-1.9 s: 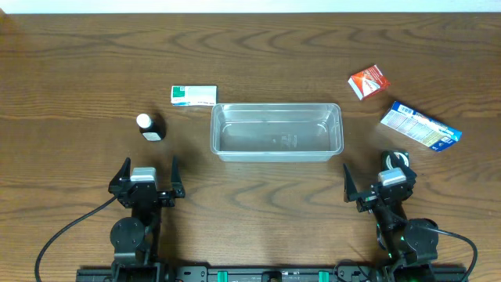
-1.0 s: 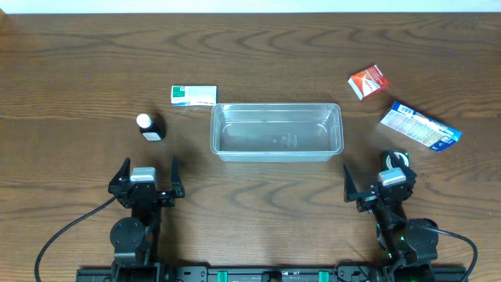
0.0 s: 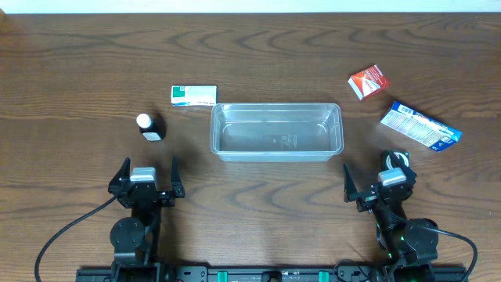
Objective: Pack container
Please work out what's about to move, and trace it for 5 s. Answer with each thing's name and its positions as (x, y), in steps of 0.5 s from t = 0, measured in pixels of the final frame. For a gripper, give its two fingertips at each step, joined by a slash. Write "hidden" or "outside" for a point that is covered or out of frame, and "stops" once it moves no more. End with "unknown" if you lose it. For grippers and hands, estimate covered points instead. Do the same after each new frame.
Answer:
robot's right gripper: (347, 165)/(389, 153) (347, 165)/(389, 153) (347, 165)/(389, 153) (347, 165)/(389, 153) (347, 165)/(389, 153) (345, 162)/(391, 143) (344, 96)/(394, 65) (346, 77)/(392, 54) (388, 103)/(433, 98) (400, 98)/(433, 123) (414, 104)/(424, 143)

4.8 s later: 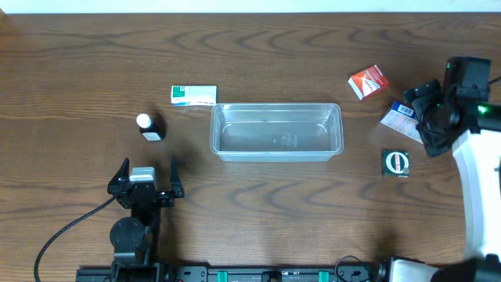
blue and white flat box: (421, 126) (421, 126) (421, 126) (416, 127) (408, 110) (397, 54) (365, 63) (327, 89) (297, 110) (298, 113) (296, 119)
robot's right gripper: (415, 99)/(429, 138) (423, 101)/(429, 140) (425, 102)/(430, 140) (423, 124)/(424, 127) (420, 116)/(420, 116) (425, 43)/(425, 43) (329, 83)/(329, 83) (306, 100)/(306, 100) (301, 110)/(301, 110) (301, 113)/(301, 113) (298, 120)/(298, 120)

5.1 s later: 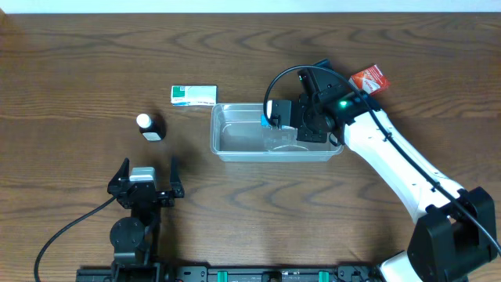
blue and white flat box: (296, 121) (297, 122) (297, 124) (297, 124) (297, 124) (297, 124) (297, 124) (297, 126) (296, 129) (295, 139) (295, 138)
robot's right gripper: (298, 121)/(298, 121) (296, 125)/(297, 115) (295, 127)/(296, 115) (282, 145)/(295, 109) (262, 115)/(294, 103) (289, 108)/(289, 108) (300, 105)/(300, 105) (301, 107)/(301, 107) (300, 111)/(300, 111) (296, 123)/(296, 123) (297, 127)/(297, 127)

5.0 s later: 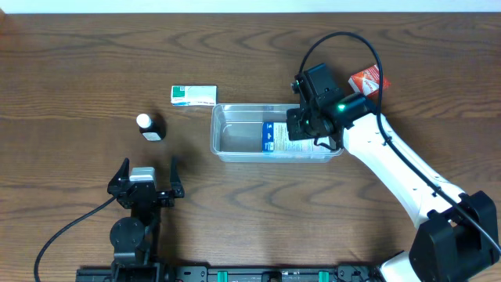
small red box: (369, 82) (369, 82) (369, 82) (369, 82) (369, 82) (369, 82) (368, 83) (368, 85) (370, 91) (363, 62) (291, 91)
robot's right gripper: (297, 127)/(297, 127) (297, 133)/(299, 133) (315, 100)/(347, 101) (376, 67)/(408, 82) (369, 67)/(390, 86) (367, 67)/(383, 87) (365, 70)/(381, 90) (366, 78)/(379, 91) (366, 92)/(383, 101) (350, 54)/(368, 61) (269, 96)/(287, 96)

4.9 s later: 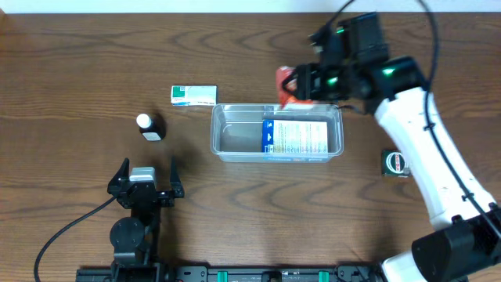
small red box: (295, 87) (277, 108) (258, 130) (253, 134) (251, 133) stops
robot's right gripper: (281, 88)/(299, 89) (247, 119)/(267, 116) (245, 132)/(263, 130) (240, 131)/(257, 130) (239, 130)/(259, 130) (236, 130)/(259, 130) (235, 131)/(259, 130) (239, 132)/(270, 127) (314, 121)/(358, 120) (368, 145)/(408, 160) (382, 158)/(418, 176)

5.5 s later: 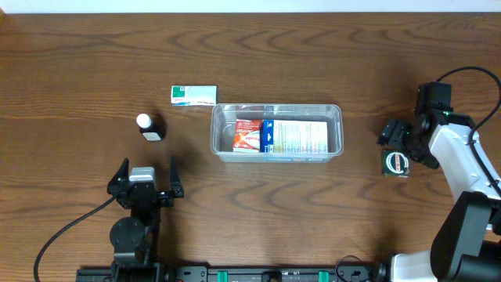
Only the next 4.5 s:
dark green square box with white ring: (395, 163) (394, 163) (392, 163) (392, 161) (374, 96) (269, 103) (260, 123) (254, 136) (249, 139) (247, 139)
robot's right gripper: (387, 140)/(423, 157) (377, 155)/(411, 168) (380, 163)/(402, 170) (378, 160)/(398, 167) (359, 93)/(376, 98) (260, 108)/(280, 106) (252, 120)/(273, 121) (242, 134)/(263, 136) (239, 133)/(264, 136) (237, 132)/(264, 135)

